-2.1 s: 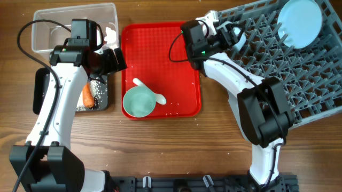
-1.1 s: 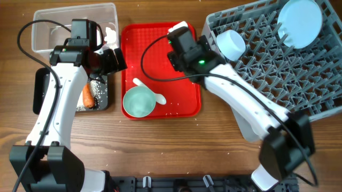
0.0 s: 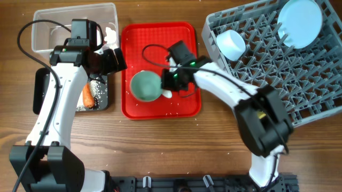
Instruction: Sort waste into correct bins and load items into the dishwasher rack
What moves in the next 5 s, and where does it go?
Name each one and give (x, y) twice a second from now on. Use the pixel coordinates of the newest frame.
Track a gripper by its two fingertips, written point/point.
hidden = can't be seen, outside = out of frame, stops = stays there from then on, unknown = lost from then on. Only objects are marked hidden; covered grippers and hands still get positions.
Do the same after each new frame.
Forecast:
mint green bowl: (146, 86) (209, 57) (273, 48) (285, 58) (272, 57) (258, 31) (266, 36) (264, 37) (264, 37) (268, 33) (277, 25)
robot's right gripper: (164, 86)/(164, 86) (245, 53)/(245, 53) (287, 45)/(287, 45) (290, 52)/(290, 52) (279, 59)/(279, 59) (248, 48)/(257, 44) (234, 43)/(252, 41) (264, 41)/(275, 47) (268, 44)/(280, 53) (276, 46)/(276, 46) (317, 8)/(317, 8)

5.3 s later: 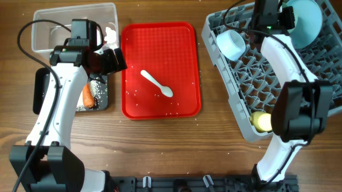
mint green bowl: (283, 20) (286, 21) (279, 27) (268, 37) stops
white plastic spoon: (157, 84) (157, 84) (157, 84) (157, 84) (157, 84) (169, 72) (192, 43) hidden (291, 83) stops
robot's right gripper: (294, 15)/(294, 14) (298, 15)/(298, 15) (251, 27)/(265, 17) (230, 44)/(251, 36) (160, 92)/(170, 82) (168, 99)/(169, 98) (222, 53)/(223, 53) (294, 79)/(295, 80) (282, 63)/(305, 80) (290, 73)/(322, 84) (244, 99)/(272, 97)

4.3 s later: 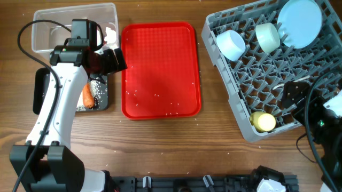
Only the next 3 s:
robot's left gripper: (98, 71)/(124, 63) (98, 71)/(124, 63) (98, 71)/(124, 63) (97, 67)/(123, 59) (83, 86)/(109, 83) (91, 103)/(116, 101) (91, 102)/(116, 101)
robot's right gripper: (287, 84)/(311, 104) (249, 96)/(278, 95) (244, 99)/(272, 96) stops

